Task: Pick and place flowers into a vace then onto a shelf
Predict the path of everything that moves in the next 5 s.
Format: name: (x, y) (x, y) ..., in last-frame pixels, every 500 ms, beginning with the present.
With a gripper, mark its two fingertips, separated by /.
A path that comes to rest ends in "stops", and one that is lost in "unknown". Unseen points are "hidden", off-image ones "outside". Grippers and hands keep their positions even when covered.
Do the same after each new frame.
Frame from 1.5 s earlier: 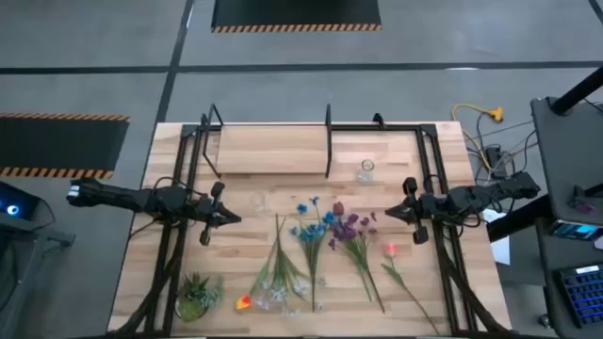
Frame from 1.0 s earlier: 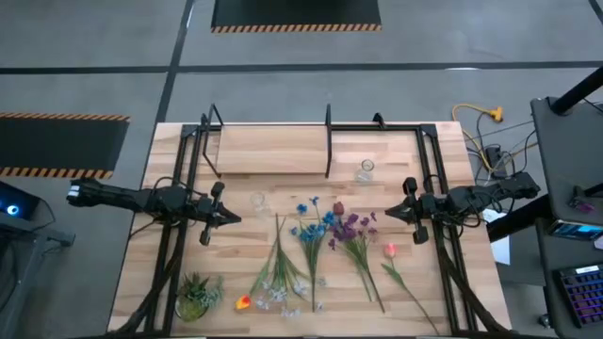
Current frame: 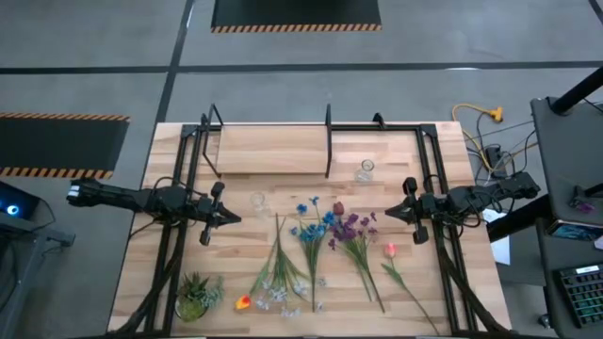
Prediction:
robot's right gripper: (385, 212)/(385, 212) (385, 212)/(385, 212) (385, 212)/(385, 212) (385, 212)/(385, 212) (386, 212)/(386, 211) (387, 210)/(387, 209) (391, 204)/(391, 204) (382, 207)/(382, 198) (374, 211)/(374, 202) (373, 228)/(376, 220) (396, 250)/(401, 242)

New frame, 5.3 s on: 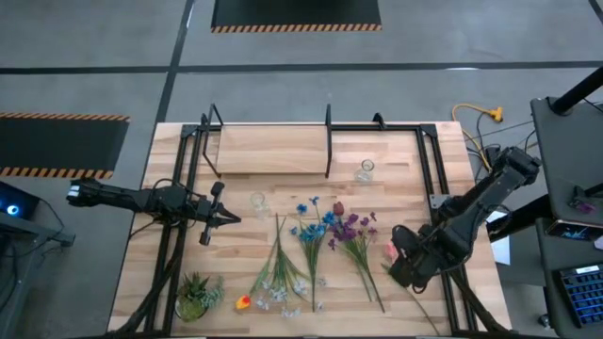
pink tulip: (401, 281) (401, 281) (401, 281) (401, 281) (402, 281) (403, 278) (403, 271) (396, 242) (386, 215) (377, 198) (371, 176)
robot's right gripper: (396, 263)/(403, 254) (389, 268)/(398, 258) (388, 267)/(399, 259) (387, 263)/(396, 258) (389, 261)/(395, 258) (392, 260)/(393, 260) (389, 256)/(389, 256) (379, 231)/(379, 231) (383, 199)/(383, 199) (365, 204)/(365, 204) (358, 175)/(358, 175)

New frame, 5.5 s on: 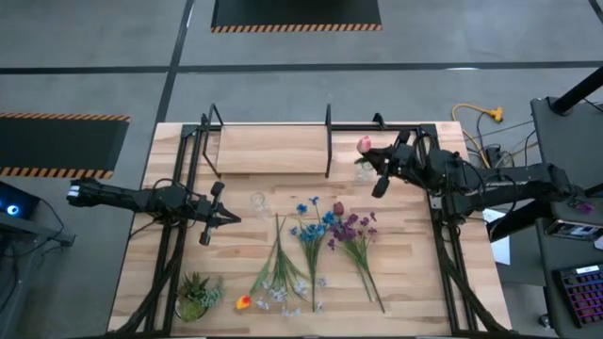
robot's right gripper: (360, 149)/(360, 149) (358, 148)/(358, 148) (359, 152)/(359, 152) (358, 153)/(359, 152) (358, 158)/(364, 149) (362, 163)/(371, 150) (366, 168)/(378, 152) (377, 176)/(388, 163) (385, 218)/(392, 205) (376, 250)/(386, 234) (360, 267)/(371, 250)

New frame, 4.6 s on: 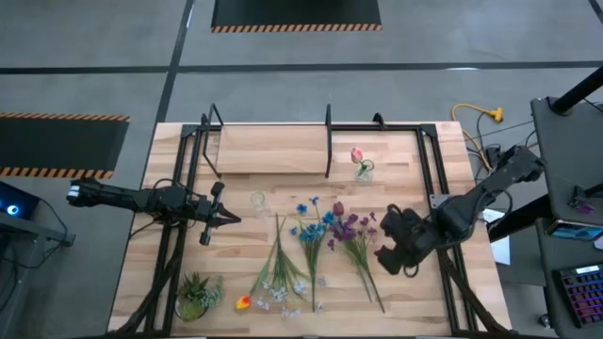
purple flower bunch: (357, 244) (357, 244) (357, 244) (357, 244) (357, 244) (357, 244) (357, 243) (356, 242) (354, 243) (350, 242) (345, 240)
robot's right gripper: (375, 254)/(385, 237) (359, 267)/(370, 251) (354, 264)/(367, 249) (354, 262)/(367, 248) (354, 259)/(367, 245) (354, 260)/(368, 246) (357, 258)/(366, 250) (360, 255)/(363, 252) (359, 255)/(360, 255) (357, 252)/(357, 252) (355, 254)/(355, 254)

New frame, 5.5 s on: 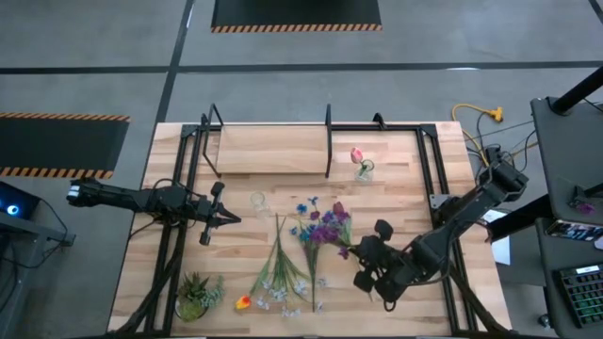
purple flower bunch: (339, 238) (339, 240) (370, 218) (392, 177) (396, 154) (399, 131) (390, 132) (381, 131) (371, 135) (362, 134) (364, 131)
robot's right gripper: (349, 247)/(349, 247) (343, 245)/(343, 244) (365, 219)/(365, 218) (382, 178)/(382, 178) (391, 148)/(391, 148) (391, 138)/(391, 137) (383, 137)/(384, 137) (375, 139)/(375, 139) (369, 144)/(370, 143) (364, 151)/(372, 144) (368, 158)/(379, 146)

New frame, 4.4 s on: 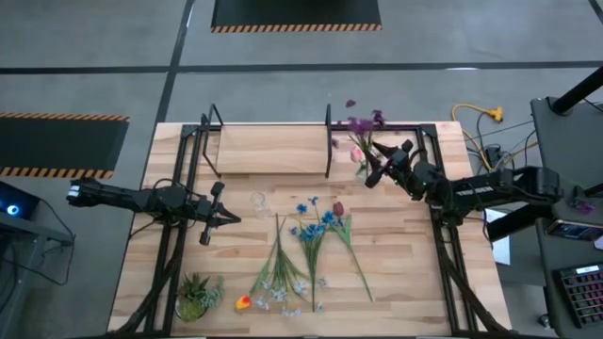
dark mauve tulip: (349, 240) (349, 240) (349, 240) (349, 240) (349, 240) (349, 240) (349, 240) (349, 240) (350, 237) (353, 228) (358, 211)
robot's right gripper: (364, 149)/(371, 143) (366, 157)/(378, 146) (372, 174)/(378, 159) (368, 199)/(374, 184) (359, 222)/(365, 207) (344, 245)/(349, 229) (340, 245)/(347, 231) (340, 247)/(347, 234) (351, 241)/(357, 231) (355, 236)/(356, 234) (359, 214)/(360, 214)

